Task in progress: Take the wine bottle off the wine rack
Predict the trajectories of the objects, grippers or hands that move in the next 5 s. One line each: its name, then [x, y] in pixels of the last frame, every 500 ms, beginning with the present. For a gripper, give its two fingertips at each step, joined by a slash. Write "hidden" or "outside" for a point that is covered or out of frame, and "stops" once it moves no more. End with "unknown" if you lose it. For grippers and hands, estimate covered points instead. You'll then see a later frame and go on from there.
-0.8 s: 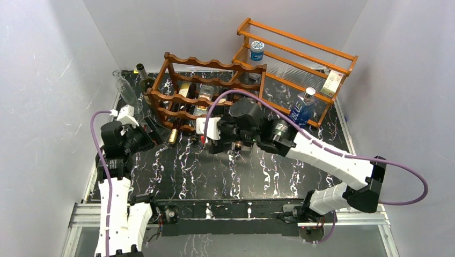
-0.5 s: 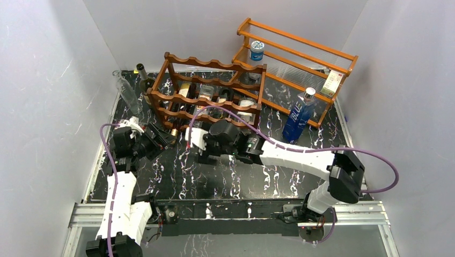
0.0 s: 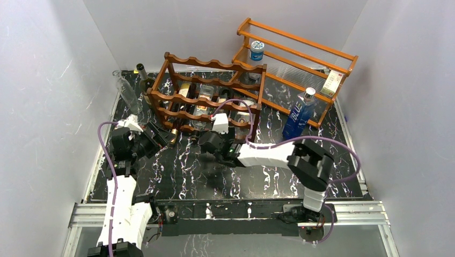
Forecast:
dark wine bottle with cream label: [220, 109] [220, 109] [220, 109] [219, 112] [216, 122] [220, 139] [219, 151] [217, 156] [217, 160] stops
robot's left gripper: [164, 144]/[175, 135] [166, 142]/[177, 135] [166, 142]/[178, 135] [167, 141]/[178, 134] [167, 141]/[179, 134] [169, 142]/[180, 135] [178, 137]/[188, 135] [210, 140]/[217, 158] [238, 147]/[240, 163] [235, 148]/[238, 163] [239, 148]/[240, 154]
robot's right gripper: [206, 142]/[225, 140] [212, 140]/[229, 142] [214, 140]/[221, 140] [211, 143]/[219, 143] [213, 155]/[222, 155] [223, 166]/[232, 166] [230, 170]/[238, 169] [235, 154]/[242, 152] [232, 158]/[239, 156] [233, 158]/[240, 155] [229, 145]/[248, 137]

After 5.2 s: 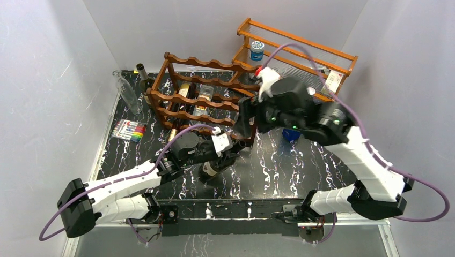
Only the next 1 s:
dark wine bottle with cream label: [218, 163] [254, 159] [286, 149]
robot's left gripper: [239, 149]/[241, 154] [275, 150]/[276, 155] [304, 129]/[306, 133]
robot's right gripper: [234, 128]/[256, 119] [283, 97]/[308, 89] [289, 98]/[312, 90]

